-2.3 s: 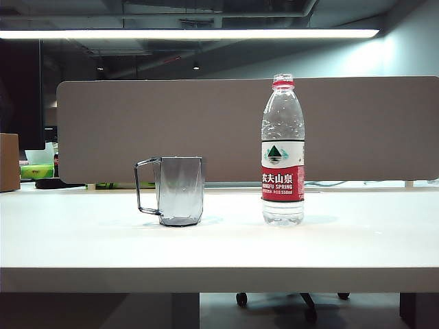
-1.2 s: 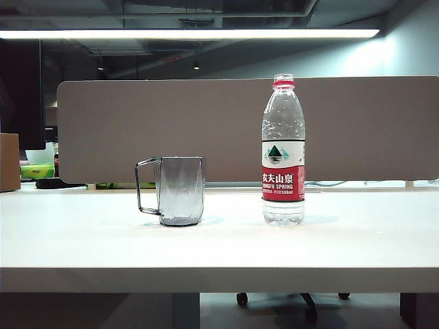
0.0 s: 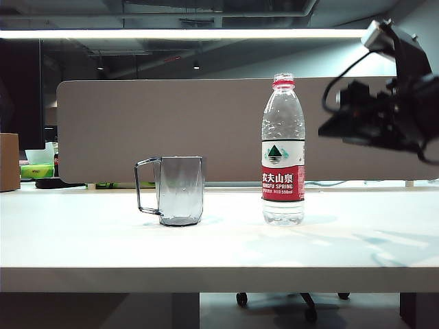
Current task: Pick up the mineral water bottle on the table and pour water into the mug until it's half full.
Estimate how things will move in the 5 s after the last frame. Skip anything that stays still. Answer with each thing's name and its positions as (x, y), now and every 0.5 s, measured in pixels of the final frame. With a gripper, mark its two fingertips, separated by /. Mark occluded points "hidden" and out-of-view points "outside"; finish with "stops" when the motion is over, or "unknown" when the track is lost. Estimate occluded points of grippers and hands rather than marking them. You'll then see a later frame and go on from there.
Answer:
clear water bottle with red label: (283, 151) (283, 151) (283, 151) (282, 151) (279, 150) (271, 129) (268, 116) (261, 129) (264, 133) (272, 131) (272, 130)
robot's right gripper: (329, 135)/(354, 140) (311, 160)/(360, 163) (275, 159)/(316, 162) (268, 169)/(297, 171) (274, 171)/(290, 170) (286, 153)/(298, 142) (283, 137)/(288, 122) (281, 145)/(281, 128) (286, 148)/(283, 130) (293, 145)/(289, 127) (295, 144)/(291, 127)

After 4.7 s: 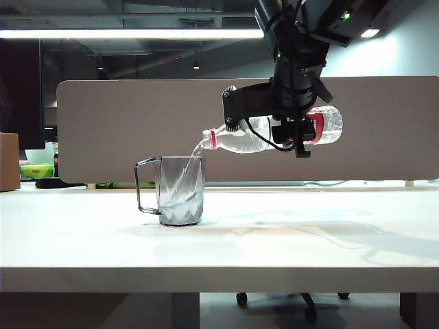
clear water bottle with red label: (274, 131) (270, 129) (263, 138) (260, 160) (272, 153) stops
robot's right gripper: (295, 145)/(291, 127) (294, 143)/(289, 125) (284, 148)/(286, 130) (265, 175)/(282, 168) (268, 168)/(286, 171) (253, 169)/(296, 176) (268, 160)/(311, 163) (353, 124)/(353, 124) outside outside outside

